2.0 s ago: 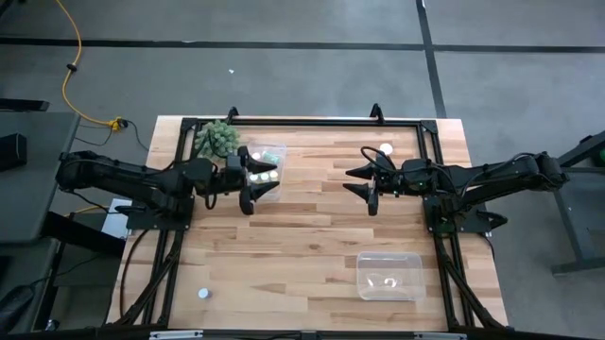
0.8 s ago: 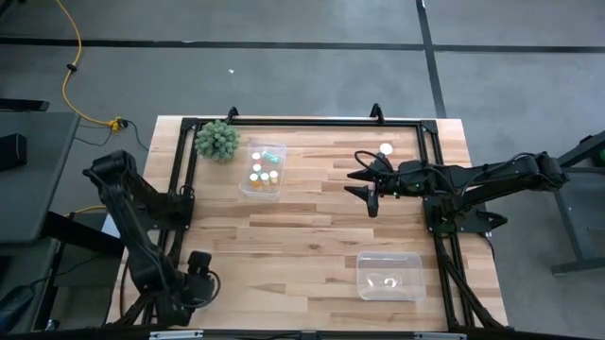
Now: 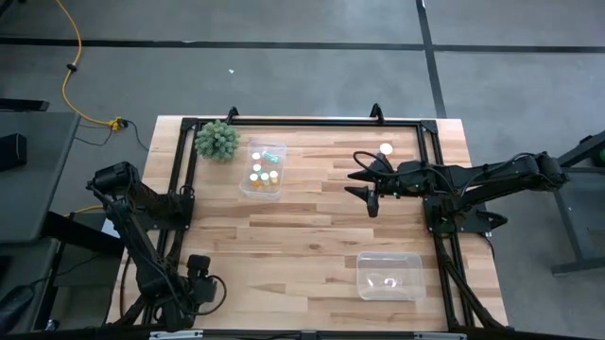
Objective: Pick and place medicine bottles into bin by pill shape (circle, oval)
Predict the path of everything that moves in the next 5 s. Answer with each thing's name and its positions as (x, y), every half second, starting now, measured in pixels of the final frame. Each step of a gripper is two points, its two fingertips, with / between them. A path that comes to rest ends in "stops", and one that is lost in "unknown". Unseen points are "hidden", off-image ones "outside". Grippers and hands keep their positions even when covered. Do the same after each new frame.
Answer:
small purple bottle with white cap: hidden hidden hidden hidden hidden (295, 182) (302, 181) (287, 169) hidden hidden hidden
robot's left gripper: (207, 285)/(202, 302) (207, 287)/(203, 300) (206, 288)/(203, 298) (211, 286)/(209, 294) (253, 205)/(255, 213) (291, 176)/(292, 183) (296, 178)/(298, 185) (287, 165)/(289, 171) (262, 153)/(265, 159) (263, 162)/(265, 168) (264, 163)/(266, 169)

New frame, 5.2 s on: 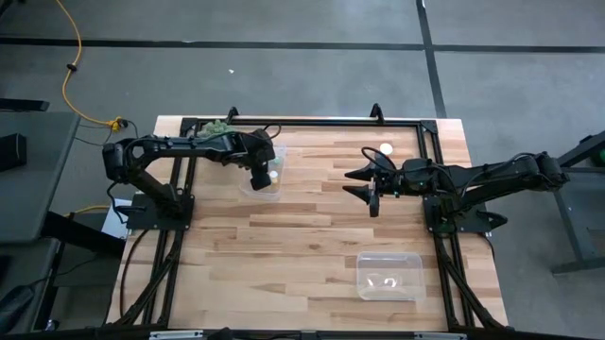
robot's left gripper: (264, 162)/(266, 169) (266, 155)/(270, 166) (279, 118)/(285, 131) (272, 156)/(273, 170) (271, 163)/(273, 178) stops
robot's right gripper: (342, 187)/(344, 176) (342, 187)/(344, 176) (343, 187)/(344, 176) (342, 187)/(344, 176) (342, 187)/(344, 175) (343, 176)/(347, 167) (361, 144)/(371, 139) (378, 148)/(396, 144) (377, 148)/(395, 147) (376, 150)/(393, 150) (378, 150)/(390, 150)

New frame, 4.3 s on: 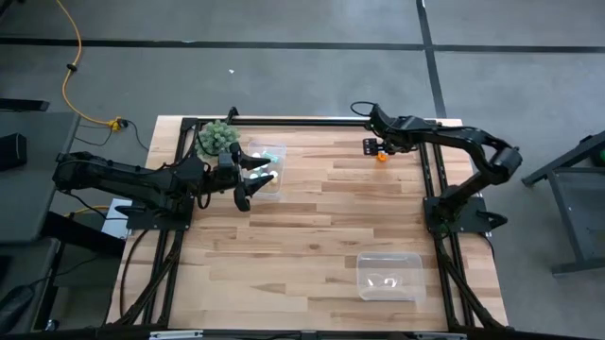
large orange bottle with white cap: (384, 153) (384, 152) (384, 151) (369, 147) (350, 157) (338, 168) (329, 160) (306, 154) (277, 150) (322, 161) (341, 166)
robot's left gripper: (271, 161)/(273, 176) (271, 161)/(273, 176) (271, 161)/(273, 176) (266, 152)/(268, 167) (268, 155)/(270, 168) (268, 155)/(270, 168) (265, 152)/(264, 164) (265, 153)/(265, 166) (243, 139)/(241, 153) (247, 143)/(246, 157) (264, 152)/(266, 166)
robot's right gripper: (375, 151)/(393, 150) (378, 150)/(392, 149) (378, 151)/(389, 151) (367, 142)/(378, 140) (349, 161)/(351, 152) (343, 173)/(345, 162) (340, 160)/(344, 150) (304, 159)/(308, 148) (272, 156)/(276, 145) (321, 164)/(324, 152) (358, 170)/(359, 158)

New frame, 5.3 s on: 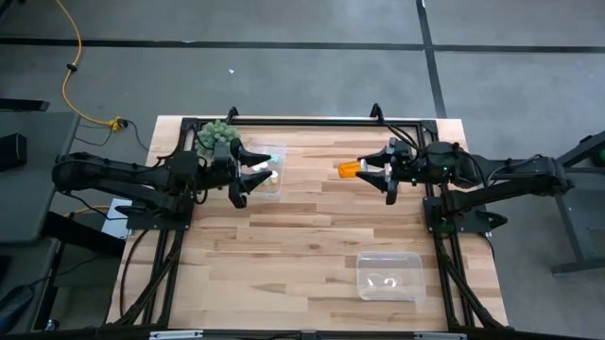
large orange bottle with white cap: (353, 169) hidden hidden hidden hidden hidden (380, 271) stops
robot's left gripper: (271, 157)/(272, 171) (271, 156)/(272, 170) (271, 156)/(272, 170) (271, 156)/(272, 171) (270, 155)/(272, 170) (270, 155)/(272, 170) (271, 157)/(272, 171) (275, 164)/(276, 178) (273, 160)/(276, 172) (261, 150)/(268, 160) (265, 157)/(266, 169)
robot's right gripper: (356, 173)/(357, 161) (358, 189)/(357, 178) (386, 262)/(391, 251) (379, 268)/(388, 258) (377, 270)/(386, 260) (377, 274)/(387, 259) (352, 204)/(361, 190) (335, 188)/(335, 173) (334, 187)/(336, 169) stops

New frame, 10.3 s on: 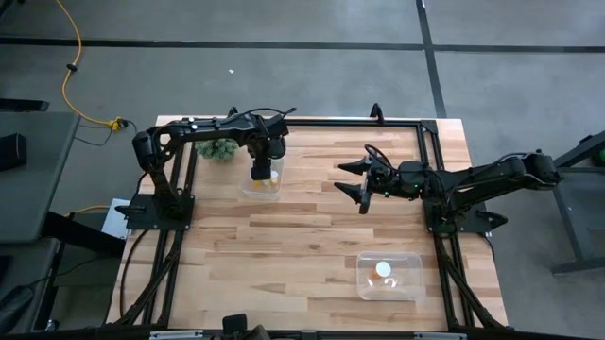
small purple bottle with white cap: hidden (269, 140) (282, 167) (293, 188) (298, 195) stops
robot's left gripper: (266, 159)/(266, 165) (265, 140)/(266, 146) (278, 154)/(278, 161) (297, 189)/(296, 196) stops
robot's right gripper: (334, 183)/(337, 167) (334, 183)/(337, 167) (328, 188)/(332, 171) (306, 205)/(308, 187) (297, 208)/(299, 191) (298, 203)/(300, 190) stops

